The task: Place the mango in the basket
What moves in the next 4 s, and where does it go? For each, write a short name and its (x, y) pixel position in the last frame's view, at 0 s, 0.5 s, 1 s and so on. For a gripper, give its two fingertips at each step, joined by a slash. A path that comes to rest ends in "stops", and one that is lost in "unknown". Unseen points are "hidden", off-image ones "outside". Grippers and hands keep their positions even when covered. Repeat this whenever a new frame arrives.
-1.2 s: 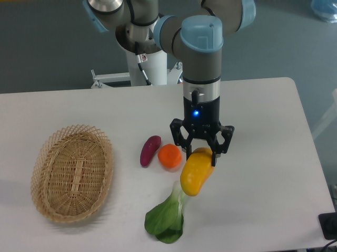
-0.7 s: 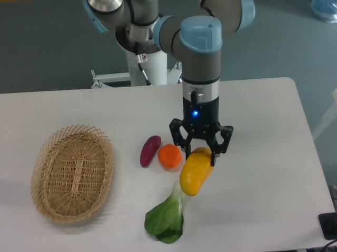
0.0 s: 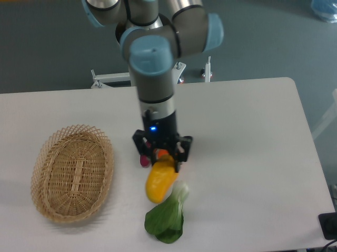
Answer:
yellow mango: (161, 179) (117, 176) (88, 173) (80, 175) stops
gripper: (178, 170)/(158, 167) (126, 168)/(109, 163) (99, 165)/(85, 158) (91, 170)/(79, 162) (92, 173)/(76, 162) (90, 174)/(69, 160) (91, 178)/(69, 165) (93, 176)/(71, 162) (103, 175)/(79, 162)

